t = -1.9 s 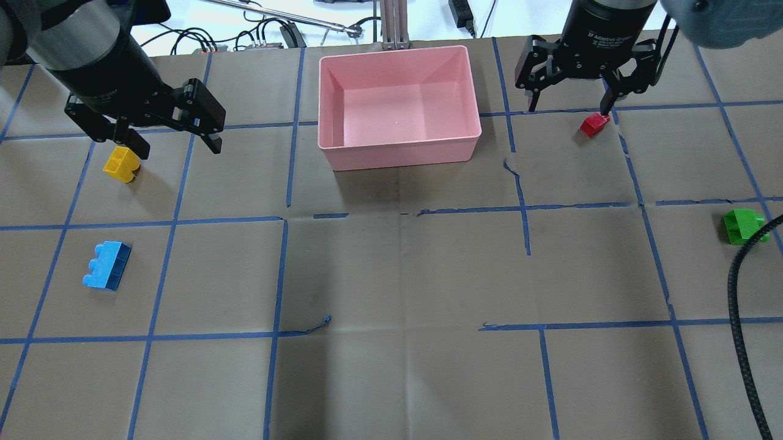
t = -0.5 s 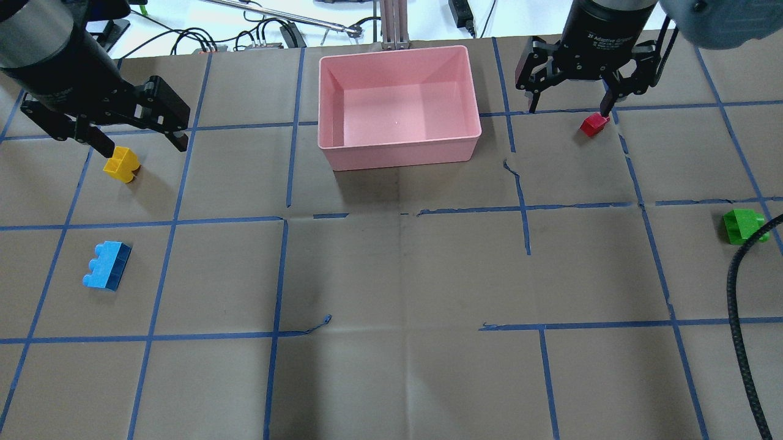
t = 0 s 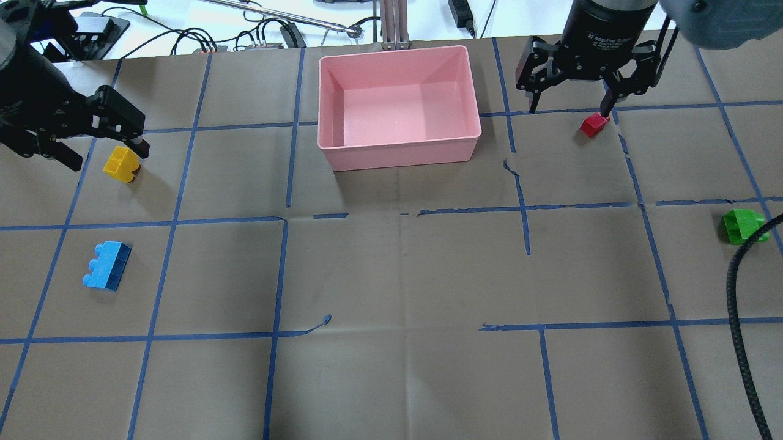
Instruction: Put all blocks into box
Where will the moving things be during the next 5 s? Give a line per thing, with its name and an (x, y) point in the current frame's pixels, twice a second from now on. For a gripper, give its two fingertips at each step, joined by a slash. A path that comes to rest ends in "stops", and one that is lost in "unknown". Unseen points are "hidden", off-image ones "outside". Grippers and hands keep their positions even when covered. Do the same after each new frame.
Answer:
blue block: (108, 265) (108, 265) (108, 265) (108, 265) (108, 265) (108, 265) (108, 265) (108, 265) (108, 263) (106, 250) (155, 213)
green block: (745, 226) (745, 226) (745, 226) (745, 226) (745, 226) (745, 226) (745, 226) (745, 226) (745, 226) (751, 227) (746, 200)
robot's left gripper: (84, 165)/(146, 153) (69, 177)/(124, 168) (62, 175)/(108, 174) (55, 193)/(94, 200) (67, 220)/(104, 228) (76, 244)/(111, 254) (85, 256)/(119, 265) (93, 262)/(124, 269) (107, 266)/(118, 269) (104, 257)/(110, 258) (132, 230)/(139, 230)
robot's right gripper: (533, 109)/(598, 113) (534, 107)/(599, 110) (561, 103)/(627, 105) (656, 95)/(721, 92) (765, 116)/outside outside (752, 189)/outside (730, 219)/(776, 219) (726, 227)/(768, 227) (736, 232)/(767, 232) (753, 214)/outside

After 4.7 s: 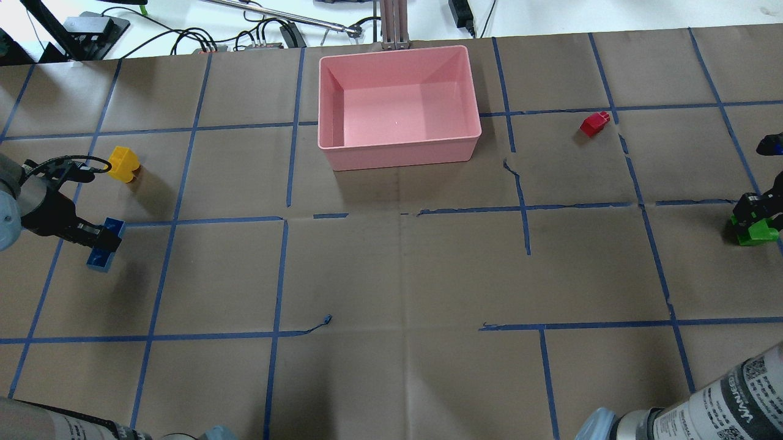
blue block: (105, 244) (190, 191) (275, 138) (346, 100) (364, 119) (373, 128) stops
green block: (754, 227) (740, 180) (727, 133) (702, 93) (632, 80) (554, 65) (455, 71) (425, 95) (426, 112) stops
yellow block: (122, 164) (122, 164) (122, 164) (122, 164) (122, 164) (122, 164) (122, 164) (122, 164) (122, 165) (121, 166) (138, 157)
robot's left gripper: (109, 249)/(115, 250) (161, 208)/(168, 208) (259, 131)/(266, 130) (343, 97)/(350, 95) (327, 99)/(363, 88) (251, 119)/(293, 114) (151, 145)/(193, 148) (88, 159)/(126, 165) (90, 164)/(127, 171) (106, 165)/(138, 172) (122, 162)/(136, 165)
robot's right gripper: (740, 230)/(770, 229) (763, 194)/outside (744, 130)/(782, 131) (675, 92)/(713, 94) (606, 83)/(643, 87) (532, 65)/(567, 69) (439, 74)/(468, 79) (398, 84)/(437, 91) (408, 74)/(451, 83) (470, 56)/(516, 63) (561, 48)/(609, 48)

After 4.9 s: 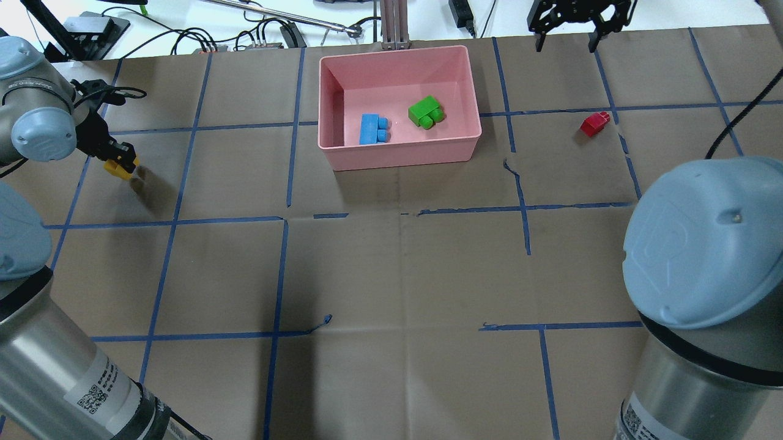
yellow block: (120, 165) (195, 131) (269, 97) (341, 91) (366, 106) stops
red block: (595, 123) (595, 123) (595, 123) (595, 123) (595, 123) (595, 123) (595, 117) (590, 83) (530, 56) (460, 65) (440, 83)
robot's left gripper: (119, 165)/(133, 169) (160, 139)/(174, 142) (256, 99)/(272, 97) (341, 94)/(356, 89) (356, 113)/(383, 105) (319, 119)/(361, 111) (255, 126)/(305, 121) (204, 117)/(262, 112) (188, 129)/(250, 125) (163, 140)/(228, 136) (155, 143)/(222, 139)
robot's right gripper: (540, 49)/(589, 50) (588, 52)/(636, 53) (592, 70)/(636, 78) (591, 82)/(628, 100) (587, 109)/(621, 129) (589, 120)/(613, 134) (589, 118)/(602, 126) (590, 83)/(604, 91) (526, 51)/(542, 58) (441, 61)/(457, 67) (412, 75)/(447, 89)

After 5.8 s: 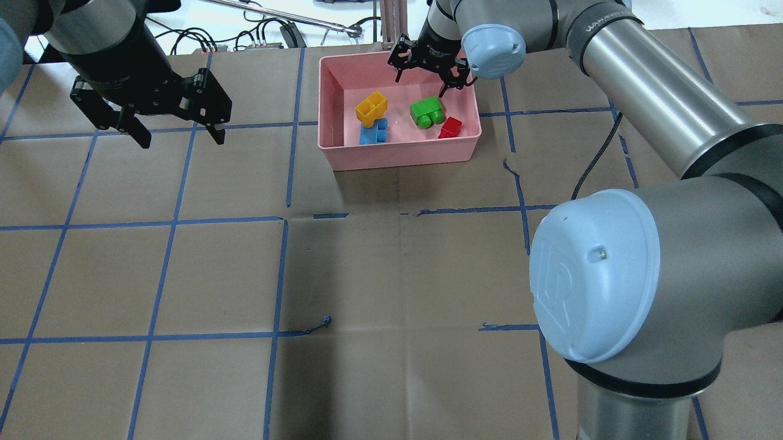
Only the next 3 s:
robot's right gripper: (399, 80)/(438, 94) (417, 80)/(463, 84) (495, 87)/(552, 83) (529, 124)/(596, 121) (533, 148)/(599, 147) (534, 142)/(601, 142) (537, 136)/(605, 136)

